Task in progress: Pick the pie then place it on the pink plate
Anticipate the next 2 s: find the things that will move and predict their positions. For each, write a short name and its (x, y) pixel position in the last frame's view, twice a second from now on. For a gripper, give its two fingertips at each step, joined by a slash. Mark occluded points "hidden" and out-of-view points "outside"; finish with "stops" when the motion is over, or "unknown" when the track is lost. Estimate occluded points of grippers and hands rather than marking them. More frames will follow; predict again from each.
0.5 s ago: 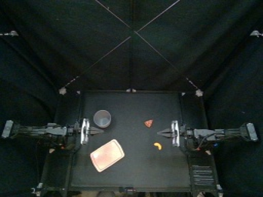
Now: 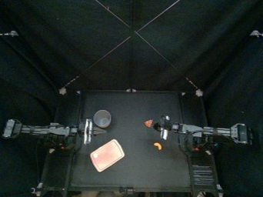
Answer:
left gripper: (107, 131)/(107, 132) (107, 129)/(107, 130) (107, 128)/(107, 129) (106, 126)/(106, 128) (106, 125)/(106, 127)
right gripper: (154, 128)/(154, 125) (149, 128)/(151, 116) (149, 128)/(149, 117) (149, 127)/(148, 118) (150, 127)/(147, 119)

